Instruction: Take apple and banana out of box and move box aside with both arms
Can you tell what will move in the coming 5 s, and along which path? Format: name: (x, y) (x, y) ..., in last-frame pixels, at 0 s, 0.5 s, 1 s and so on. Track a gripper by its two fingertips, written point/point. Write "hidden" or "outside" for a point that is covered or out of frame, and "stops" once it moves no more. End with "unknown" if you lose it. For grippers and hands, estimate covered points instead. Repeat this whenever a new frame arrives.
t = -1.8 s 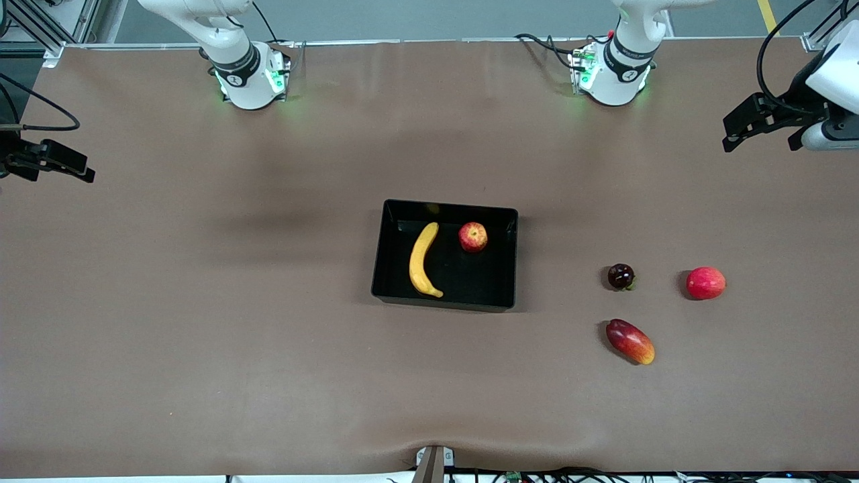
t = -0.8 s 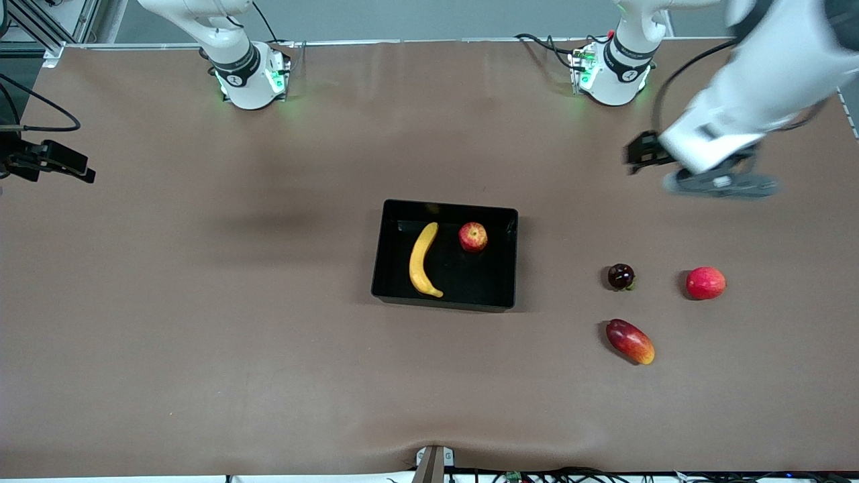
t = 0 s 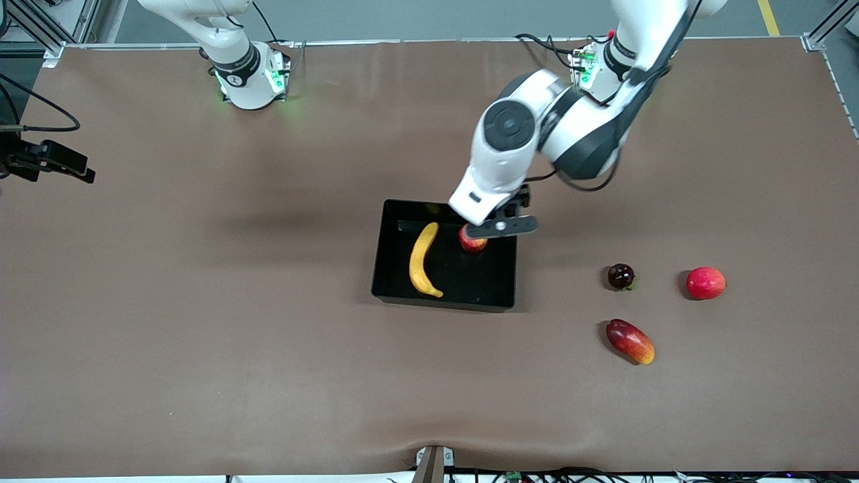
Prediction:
red-yellow apple: (472, 236) (472, 236) (472, 236) (472, 236) (472, 237) (498, 244) (572, 258) (663, 279) (685, 312) (692, 334) (694, 343)
robot's left gripper: (466, 214)/(507, 210) (450, 231)/(487, 228) (451, 232)/(486, 231) (456, 234)/(489, 233) (453, 239)/(480, 239) (468, 237)/(500, 236) (546, 246)/(582, 243) (649, 271)/(686, 270) (679, 310)/(713, 313) (677, 327)/(709, 333) (683, 340)/(714, 346)

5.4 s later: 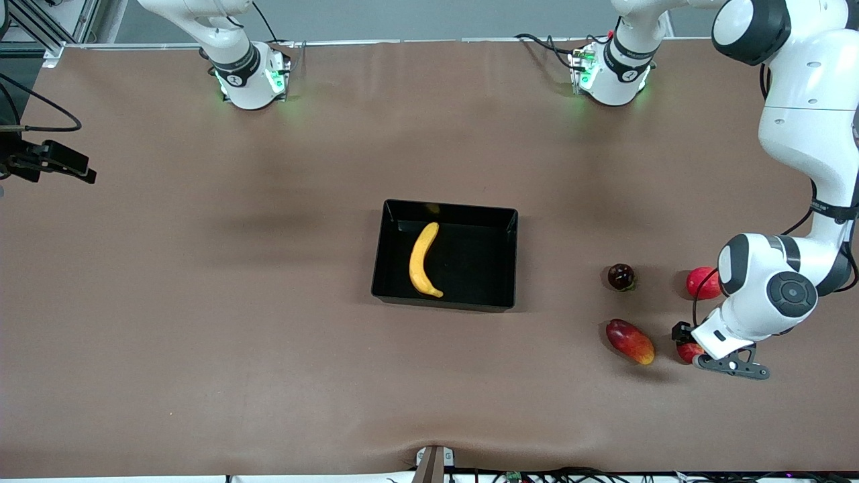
yellow banana: (423, 260) (423, 260) (423, 260) (423, 260) (423, 260) (423, 260) (423, 260) (423, 260) (428, 264) (434, 270) (441, 276)
robot's left gripper: (680, 343)/(712, 349) (700, 345)/(743, 351) (695, 316)/(742, 311) (638, 279)/(685, 273) (507, 242)/(551, 233) (433, 244)/(473, 242) (404, 249)/(441, 250) (405, 254)/(440, 256) (408, 255)/(434, 256) (411, 261)/(425, 262) (417, 265)/(431, 266)
robot's right gripper: (40, 177)/(92, 178) (40, 177)/(92, 178) (42, 178)/(93, 179) (42, 178)/(94, 180) (42, 178)/(94, 180) (42, 178)/(93, 180) (42, 179)/(94, 180) (45, 180)/(97, 181) (63, 194)/(112, 194) (76, 200)/(124, 200) (91, 203)/(136, 202)

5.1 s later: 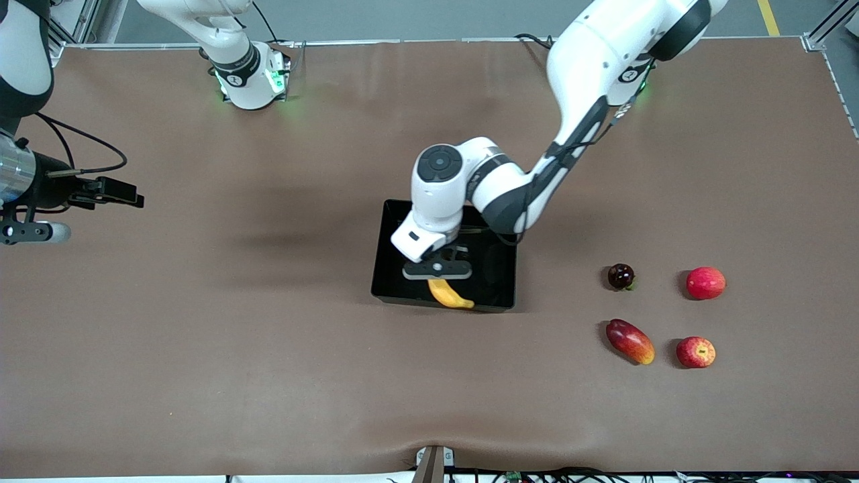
yellow banana: (443, 278) (509, 288) (589, 288) (651, 285) (673, 286) (663, 288) stops
black box: (446, 255) (446, 255) (446, 255) (446, 255) (446, 255) (443, 255) (431, 266) (353, 271) (274, 275) (209, 276) (187, 274)
robot's left gripper: (426, 271)/(440, 271) (481, 278)/(498, 276) (581, 268)/(598, 271) (644, 267)/(659, 274) (673, 271)/(686, 279) (656, 274)/(668, 283) (650, 275)/(662, 283) (644, 276)/(665, 289) (656, 275)/(691, 296) (679, 259)/(720, 280) (665, 248)/(713, 257)
robot's right gripper: (96, 204)/(141, 202) (151, 221)/(196, 218) (267, 251)/(307, 253) (343, 247)/(382, 249) (355, 251)/(387, 253) (375, 251)/(379, 251) (363, 263)/(365, 263) (289, 268)/(292, 268) (201, 278)/(203, 278) (128, 277)/(130, 277) (123, 272)/(125, 272)

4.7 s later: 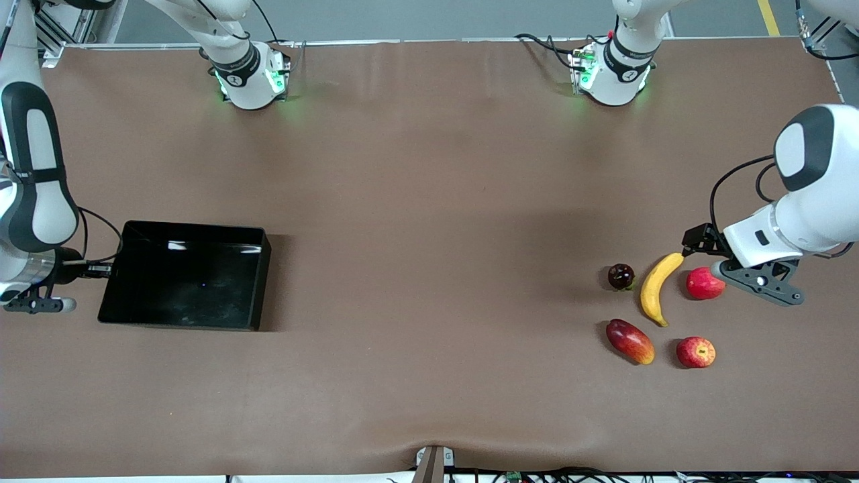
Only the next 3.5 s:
robot's left gripper: (685, 254)/(729, 273) (647, 244)/(695, 247) (687, 243)/(740, 240) (724, 229)/(782, 226) (724, 199)/(787, 195) (717, 168)/(778, 163) (712, 149)/(771, 144) (723, 143)/(781, 137)
robot's right gripper: (118, 274)/(120, 274) (121, 273)/(130, 273) (81, 297)/(117, 294) (33, 308)/(80, 299) (36, 252)/(87, 245) (27, 178)/(81, 171) (49, 165)/(106, 161) (40, 166)/(98, 162)

